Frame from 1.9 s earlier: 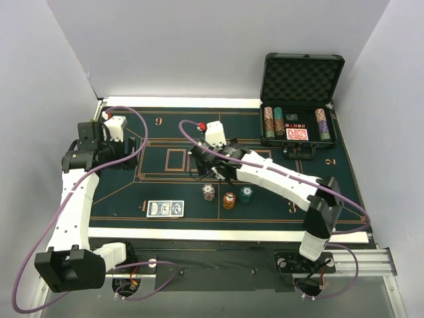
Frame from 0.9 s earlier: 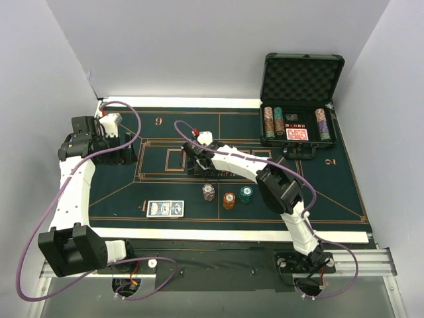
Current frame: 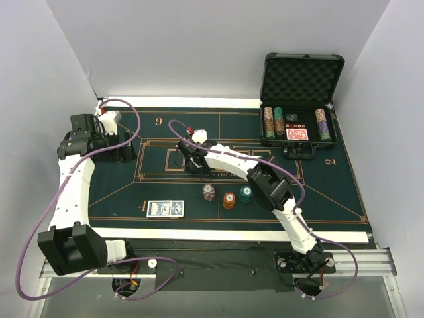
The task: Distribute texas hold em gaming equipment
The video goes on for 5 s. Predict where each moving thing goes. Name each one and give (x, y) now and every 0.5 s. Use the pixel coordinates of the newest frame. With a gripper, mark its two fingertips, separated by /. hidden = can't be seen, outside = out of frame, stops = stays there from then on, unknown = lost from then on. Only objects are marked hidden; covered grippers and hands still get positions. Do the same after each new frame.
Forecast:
blue round blind button: hidden hidden (162, 184) (160, 184) (160, 184) (160, 184) (155, 182) (148, 179) stops
yellow round blind button: hidden hidden (218, 164) (218, 164) (218, 164) (218, 164) hidden hidden hidden hidden (213, 136)
left gripper: (130, 160)/(128, 135) (130, 160)/(128, 135) (130, 159)/(128, 135) (156, 180)/(159, 159) (163, 187)/(174, 169) (163, 187)/(173, 169) (157, 183)/(167, 164) (149, 177)/(157, 156) (145, 168)/(150, 145) (141, 158)/(142, 135) (139, 156)/(139, 132)
right gripper: (191, 172)/(191, 161) (170, 177)/(170, 166) (160, 189)/(157, 172) (204, 149)/(206, 126) (222, 166)/(225, 144) (218, 169)/(221, 151) (215, 171)/(217, 155) (213, 170)/(214, 157) (213, 158)/(214, 146) (213, 147)/(214, 135) (214, 146)/(214, 130)

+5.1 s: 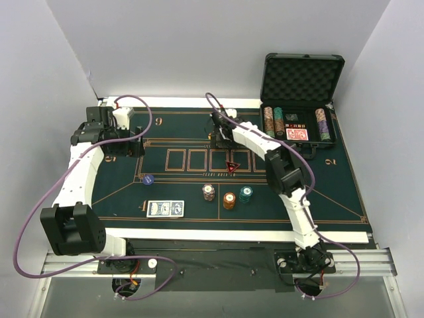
red and black triangular marker: (232, 167) (232, 167) (234, 168) (251, 183) (255, 186) (258, 188) (269, 191) (272, 191) hidden hidden hidden
left gripper: (138, 155)/(138, 131) (136, 157)/(136, 131) (136, 158)/(135, 132) (135, 161)/(134, 135) (134, 163)/(134, 136) (133, 163)/(133, 136) (133, 162)/(133, 135) (134, 162)/(134, 135) (133, 163)/(132, 137) (132, 165)/(131, 139) (132, 167)/(130, 140)
right gripper: (215, 146)/(215, 129) (226, 163)/(227, 148) (232, 171)/(233, 159) (249, 184)/(252, 172) (246, 184)/(250, 171) (252, 189)/(256, 177) (264, 194)/(268, 182) (226, 171)/(229, 151) (198, 188)/(201, 169) (202, 197)/(206, 182) (206, 196)/(210, 184)

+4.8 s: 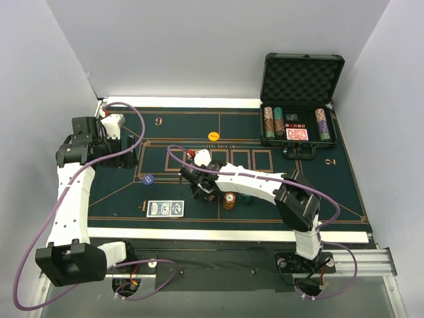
left gripper: (132, 166)/(131, 140) (131, 168)/(130, 140) (131, 168)/(130, 141) (120, 163)/(115, 137) (118, 164)/(112, 138) (120, 165)/(114, 138) (121, 165)/(114, 138) (121, 166)/(115, 140) (122, 169)/(116, 143) stops
right gripper: (206, 196)/(210, 184) (206, 195)/(210, 184) (206, 195)/(210, 184) (174, 186)/(177, 174) (162, 191)/(165, 179) (158, 190)/(161, 178) (155, 189)/(156, 174) (162, 183)/(160, 162) (188, 191)/(188, 172) (196, 197)/(197, 179) (205, 198)/(208, 185)

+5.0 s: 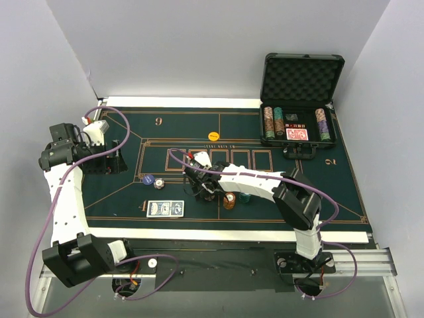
small stack of purple and white chips: (209, 191) (209, 191) (209, 191) hidden hidden hidden (207, 145) stops
right gripper: (205, 198)/(209, 185) (206, 198)/(210, 186) (206, 198)/(210, 186) (206, 191)/(209, 179) (209, 165)/(212, 154) (212, 145)/(214, 133) (208, 148)/(209, 137) (201, 148)/(203, 134) (199, 150)/(200, 132) (191, 181)/(192, 163) (200, 194)/(204, 178)

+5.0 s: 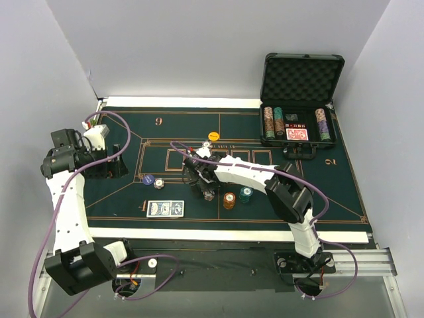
red and black triangular marker: hidden hidden hidden hidden hidden (272, 191) (272, 191) (272, 191) (272, 191) (277, 196) (281, 200)
small stack of purple and white chips: (209, 193) (209, 193) (209, 193) (209, 193) (209, 193) (218, 183) (248, 181) (260, 182) (258, 183) (266, 185) (269, 185)
right gripper: (200, 193)/(203, 178) (203, 196)/(207, 183) (206, 199)/(211, 187) (206, 199)/(211, 187) (206, 199)/(211, 187) (215, 187)/(219, 176) (245, 185)/(250, 175) (257, 186)/(262, 175) (256, 187)/(261, 176) (263, 190)/(268, 179) (262, 179)/(265, 163)

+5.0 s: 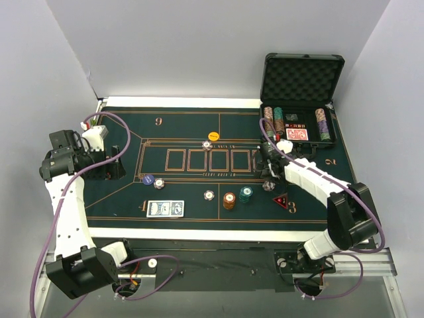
small stack of orange chips: (229, 198) (229, 198) (229, 198) (229, 198) (229, 198) (229, 198) (229, 198) hidden (174, 191) (171, 191) (169, 191)
right gripper: (262, 178)/(264, 162) (245, 185)/(249, 169) (228, 192)/(233, 176) (215, 199)/(221, 183) (224, 203)/(230, 190) (226, 203)/(231, 192) (225, 201)/(230, 190) (208, 196)/(213, 184) (179, 196)/(183, 185) (169, 196)/(173, 185) (164, 195)/(168, 182)

